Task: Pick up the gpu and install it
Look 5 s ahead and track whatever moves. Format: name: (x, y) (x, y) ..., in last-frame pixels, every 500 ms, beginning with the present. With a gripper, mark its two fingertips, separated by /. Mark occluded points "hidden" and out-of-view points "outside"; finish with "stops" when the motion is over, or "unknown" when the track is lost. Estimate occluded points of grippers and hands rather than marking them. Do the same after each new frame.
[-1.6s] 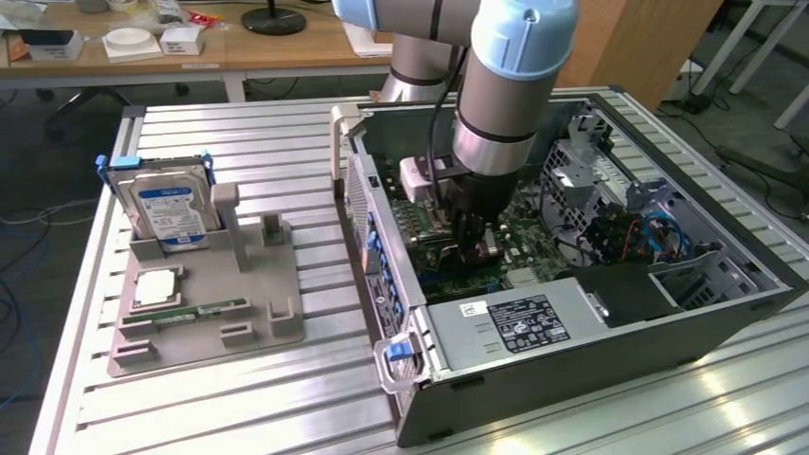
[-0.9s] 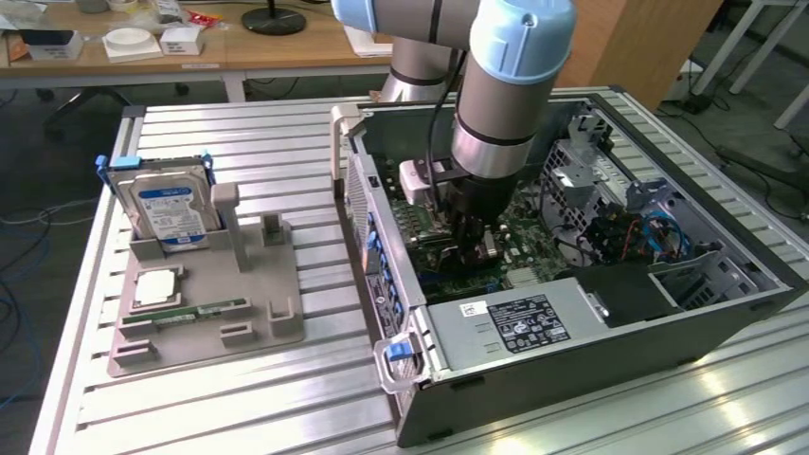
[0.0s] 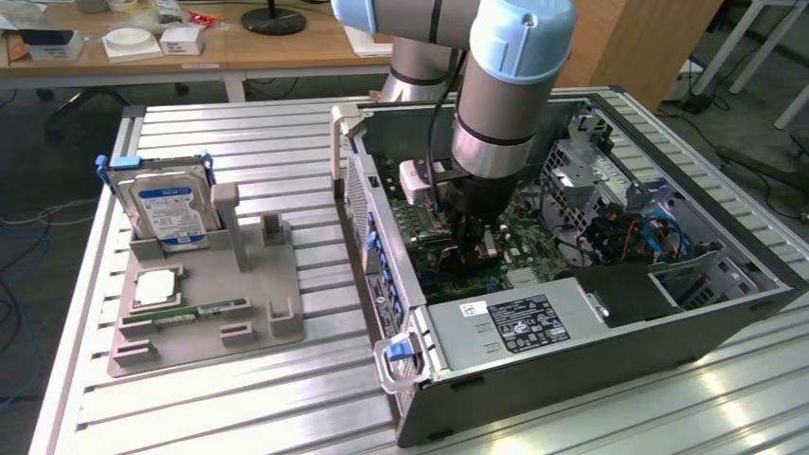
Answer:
gripper: (455, 259)/(459, 269) (455, 255)/(461, 269) (456, 249)/(463, 264) (457, 246)/(464, 260) (459, 241)/(466, 256) (461, 237)/(467, 251) (461, 236)/(468, 251) (464, 243)/(465, 244) stops

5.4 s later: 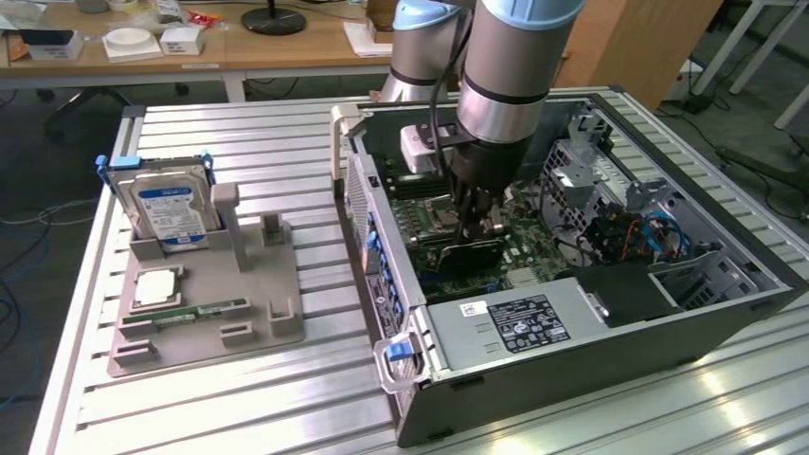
gripper: (462, 244)/(462, 244) (453, 246)/(453, 246) (450, 244)/(450, 244) (451, 237)/(451, 237) (445, 236)/(445, 236) (435, 237)/(436, 237) (427, 239)/(427, 239) (423, 237)/(423, 237) (415, 238)/(415, 238) (407, 239)/(407, 239) (402, 240)/(402, 241)

